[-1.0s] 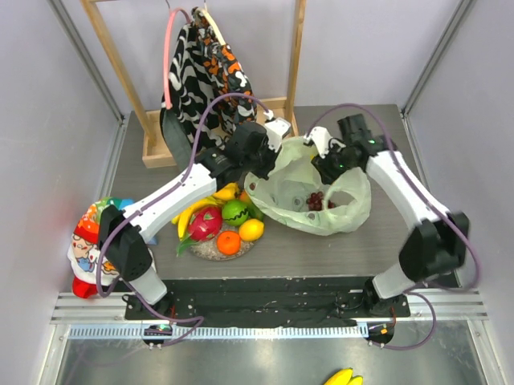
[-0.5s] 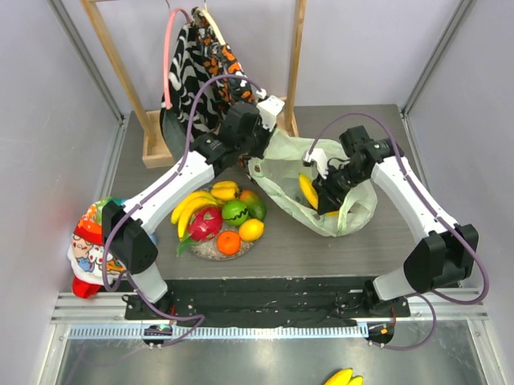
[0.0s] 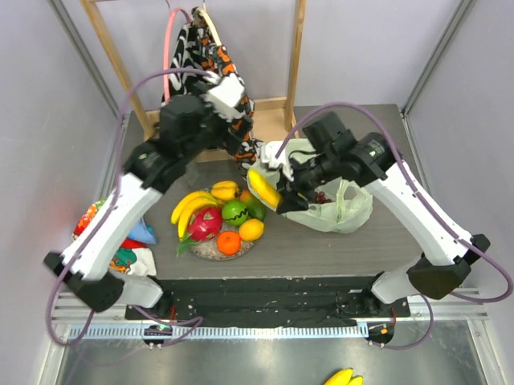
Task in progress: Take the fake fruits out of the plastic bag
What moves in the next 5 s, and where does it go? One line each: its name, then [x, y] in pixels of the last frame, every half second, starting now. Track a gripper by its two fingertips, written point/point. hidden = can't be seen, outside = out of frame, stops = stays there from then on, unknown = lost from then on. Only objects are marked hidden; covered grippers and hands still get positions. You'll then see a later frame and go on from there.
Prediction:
single yellow banana: [265, 189] [229, 201] [215, 211] [215, 229] [221, 230] [224, 231] stops
robot's left gripper: [216, 108]/[246, 129] [144, 116]/[183, 132] [146, 131]/[182, 144] [144, 143]/[180, 157] [151, 142]/[185, 156] [159, 141]/[192, 155] [163, 140]/[195, 154] [165, 141]/[196, 155] [176, 138]/[204, 152] [211, 138]/[234, 153] [219, 142]/[241, 158]
robot's right gripper: [277, 208]/[276, 196] [226, 219]/[229, 210] [213, 224]/[217, 215] [216, 257]/[216, 246] [233, 240]/[231, 230] [243, 240]/[239, 221] [240, 229]/[236, 208] [249, 226]/[247, 204] [303, 168]/[310, 157] [336, 220]/[342, 210] [328, 204]/[334, 194]

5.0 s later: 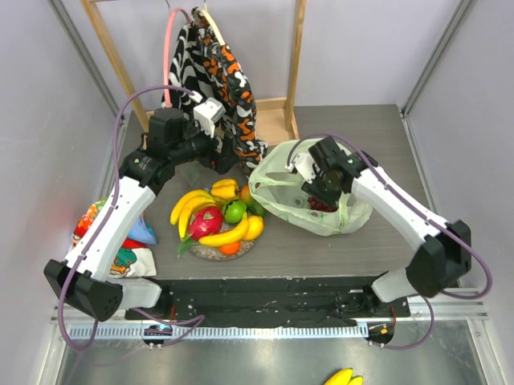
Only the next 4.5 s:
dark red grape bunch: [322, 203] [324, 205] [322, 203] [314, 185] [302, 155] [245, 185] [222, 198] [210, 205] stops
robot's left gripper: [219, 142]/[241, 158] [216, 141]/[238, 157] [216, 138]/[239, 154] [217, 138]/[239, 155] [219, 137]/[241, 154] [158, 126]/[190, 136] [122, 148]/[159, 155] [130, 150]/[165, 156] [136, 151]/[170, 157] [134, 166]/[166, 166]
robot's right gripper: [327, 203]/[333, 193] [324, 220]/[335, 203] [336, 221]/[343, 209] [332, 195]/[335, 189] [319, 161]/[323, 155] [242, 190]/[243, 184] [220, 195]/[223, 189] [218, 213]/[227, 193] [285, 176]/[305, 148] [363, 171]/[395, 157]

